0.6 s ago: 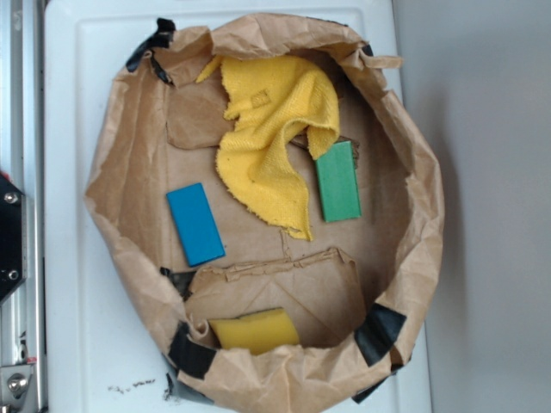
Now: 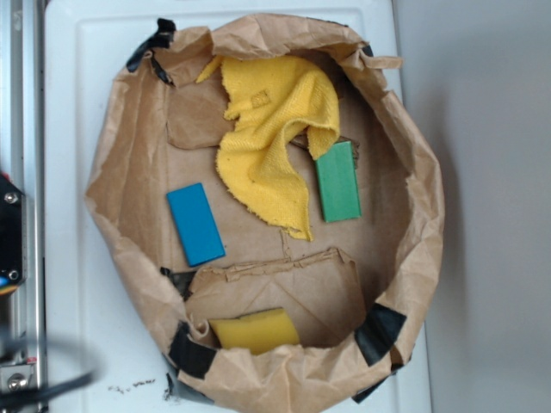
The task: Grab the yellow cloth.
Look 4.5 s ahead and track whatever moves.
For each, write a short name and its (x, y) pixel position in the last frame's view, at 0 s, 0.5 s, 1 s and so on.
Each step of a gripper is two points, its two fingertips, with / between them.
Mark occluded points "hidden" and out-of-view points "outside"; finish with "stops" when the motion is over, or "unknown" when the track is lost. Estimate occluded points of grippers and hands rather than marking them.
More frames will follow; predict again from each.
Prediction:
green block: (337, 182) (337, 182) (337, 182) (339, 181) (342, 179) (343, 181) (343, 181) (344, 181) (352, 180) (356, 178)
robot gripper: outside outside (298, 215)/(282, 155) (300, 206)/(284, 148) (304, 191)/(286, 136) (287, 176)/(272, 121) (280, 171)/(267, 114) (290, 175)/(272, 120) (305, 184)/(287, 136) (308, 177)/(294, 142)

